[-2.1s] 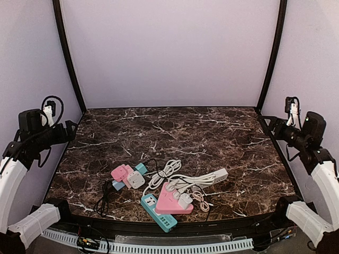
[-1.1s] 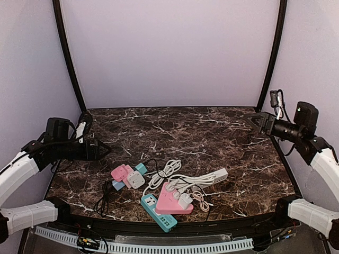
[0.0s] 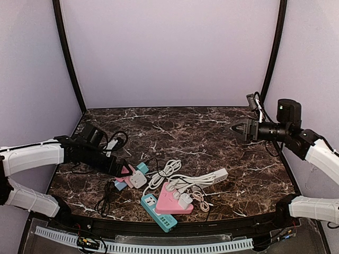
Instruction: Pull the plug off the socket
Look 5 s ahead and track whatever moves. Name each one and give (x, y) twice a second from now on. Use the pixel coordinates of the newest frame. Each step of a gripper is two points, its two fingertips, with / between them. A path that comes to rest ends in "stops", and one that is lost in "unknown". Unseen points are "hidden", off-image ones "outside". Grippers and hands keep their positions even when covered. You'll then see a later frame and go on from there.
pink cube socket: (131, 177) (133, 178) (133, 177) (133, 176) (134, 175) (138, 161) (156, 143) (157, 144) (155, 142) (158, 146) (160, 148)
bright pink square plug: (122, 173) (126, 175) (126, 173) (126, 172) (126, 172) (128, 158) (147, 136) (148, 138) (146, 136) (148, 141) (148, 144)
pale pink charger plug: (129, 168) (130, 169) (130, 168) (130, 167) (130, 165) (132, 151) (155, 131) (156, 132) (152, 129) (154, 132) (155, 134)
bundled black cable: (105, 199) (108, 202) (108, 201) (109, 201) (110, 201) (111, 191) (120, 167) (122, 168) (119, 166) (120, 171) (120, 173)
robot's left gripper: (117, 170)/(132, 173) (123, 175)/(137, 178) (122, 173)/(135, 178) (123, 173)/(134, 178) (125, 172)/(135, 177) (127, 158)/(135, 164) (147, 134)/(153, 141) (150, 136)/(155, 145) (146, 134)/(152, 144) (149, 138)/(156, 151) (150, 141)/(157, 155)
robot's right gripper: (225, 128)/(232, 128) (226, 128)/(232, 127) (226, 129)/(232, 128) (225, 132)/(232, 131) (220, 134)/(228, 136) (198, 140)/(208, 142) (177, 140)/(189, 145) (173, 141)/(185, 149) (171, 136)/(186, 144) (169, 139)/(180, 146) (168, 145)/(181, 152)

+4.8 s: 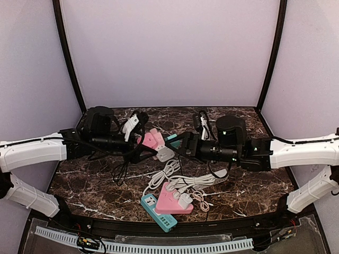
pink cube socket: (159, 147) (161, 150) (161, 150) (162, 150) (167, 150) (176, 147) (179, 146) (180, 149) stops
bright pink square plug: (148, 142) (149, 146) (148, 147) (149, 147) (155, 149) (165, 149) (170, 151) (171, 155) (172, 156) (171, 155) (173, 153)
pale pink charger plug: (154, 133) (156, 137) (155, 137) (156, 136) (163, 135) (172, 133) (175, 132) (175, 134) (175, 135) (175, 134) (178, 134)
bundled black cable: (120, 172) (120, 175) (120, 175) (122, 176) (134, 175) (148, 172) (156, 170) (157, 172) stops
robot's left gripper: (149, 139)/(156, 152) (151, 143)/(157, 159) (150, 143)/(157, 159) (150, 144)/(157, 159) (148, 135)/(158, 154) (132, 125)/(148, 137) (143, 129)/(160, 130) (155, 144)/(168, 142) (161, 148)/(171, 147) (164, 152)/(173, 152) (162, 153)/(171, 152)
robot's right gripper: (166, 144)/(178, 151) (167, 145)/(180, 153) (161, 144)/(174, 152) (159, 145)/(168, 151) (163, 146)/(171, 150) (179, 139)/(188, 141) (181, 142)/(190, 139) (183, 147)/(191, 143) stops

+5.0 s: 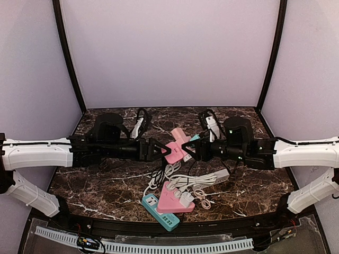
robot's left gripper: (162, 152)/(171, 152) (158, 150)/(167, 149) (158, 153)/(168, 153) (165, 155)/(174, 155) (166, 154)/(174, 153) (166, 149)/(173, 149) (167, 152)/(174, 151) (168, 154)/(174, 153) (169, 152)/(173, 151) stops

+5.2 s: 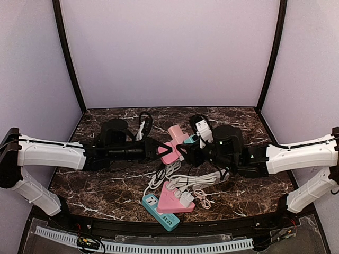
pink cube socket: (180, 146) (179, 146) (176, 146) (173, 147) (176, 147) (179, 146) (184, 143) (187, 140) (186, 141) stops
bright pink square plug: (168, 153) (166, 154) (163, 154) (160, 153) (160, 155) (159, 155) (144, 149) (114, 138) (98, 151) (94, 157) (94, 160)
pale pink charger plug: (175, 132) (173, 132) (171, 132) (169, 132) (172, 132) (176, 131) (182, 128) (186, 124) (185, 126) stops
bundled black cable: (160, 170) (160, 169) (160, 170) (160, 170) (162, 169) (163, 165) (166, 161) (169, 157) (169, 157) (168, 158) (167, 159)
robot's left gripper: (170, 151)/(171, 150) (167, 152)/(168, 151) (165, 151)/(166, 151) (162, 151)/(163, 150) (161, 152)/(162, 151) (161, 154)/(163, 153) (150, 149)/(152, 149) (116, 136)/(118, 135) (98, 149)/(100, 148) (93, 157)/(95, 156) (89, 161)/(96, 157)
robot's right gripper: (178, 145)/(190, 139) (177, 147)/(188, 140) (175, 146)/(186, 140) (171, 145)/(183, 140) (176, 146)/(187, 139) (180, 145)/(192, 139) (183, 143)/(195, 138) (187, 138)/(199, 133) (186, 139)/(198, 134) (186, 140)/(198, 136) (185, 141)/(197, 137)

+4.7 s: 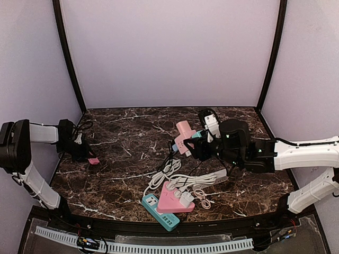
pink cube socket: (185, 142) (184, 143) (185, 144) (188, 146) (185, 152) (180, 157) (176, 160) (170, 163) (166, 165) stops
pale pink charger plug: (184, 128) (183, 129) (183, 129) (184, 131) (180, 136) (174, 141) (169, 145) (162, 150) (157, 152) stops
bundled black cable: (168, 159) (167, 160) (168, 162) (169, 165) (163, 170) (158, 174) (156, 177) (155, 179) stops
robot's left gripper: (92, 159)/(96, 156) (85, 161)/(96, 155) (75, 150)/(90, 143) (91, 140)/(106, 135) (117, 145)/(130, 142) (149, 150)/(159, 149) (154, 143)/(162, 139) (156, 152)/(167, 147) (158, 152)/(165, 148) (155, 153)/(160, 149) (155, 153)/(159, 150)
robot's right gripper: (185, 141)/(197, 136) (185, 142)/(196, 137) (185, 142)/(197, 137) (191, 145)/(201, 138) (188, 152)/(197, 143) (182, 157)/(189, 147) (179, 164)/(186, 153) (171, 167)/(179, 155) (165, 168)/(174, 155) stops

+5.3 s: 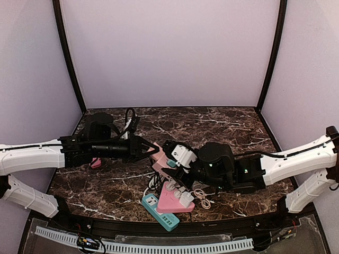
pale pink charger plug: (155, 151) (155, 150) (154, 151) (152, 152) (153, 153) (153, 152) (152, 152) (151, 152) (150, 150) (149, 147) (149, 147)
robot's left gripper: (155, 152)/(158, 150) (155, 151)/(158, 149) (154, 151)/(157, 149) (151, 152)/(154, 150) (152, 152)/(154, 150) (152, 152)/(155, 150) (152, 150)/(154, 148) (151, 151)/(153, 149) (150, 151)/(152, 149) (149, 148)/(151, 145) (136, 141)/(139, 138)
robot's right gripper: (163, 168)/(172, 154) (162, 168)/(171, 154) (162, 169)/(171, 154) (160, 169)/(170, 155) (161, 171)/(170, 157) (162, 171)/(171, 156) (161, 167)/(171, 154) (160, 170)/(169, 156) (160, 171)/(169, 156) (164, 166)/(176, 154) (167, 161)/(179, 150)

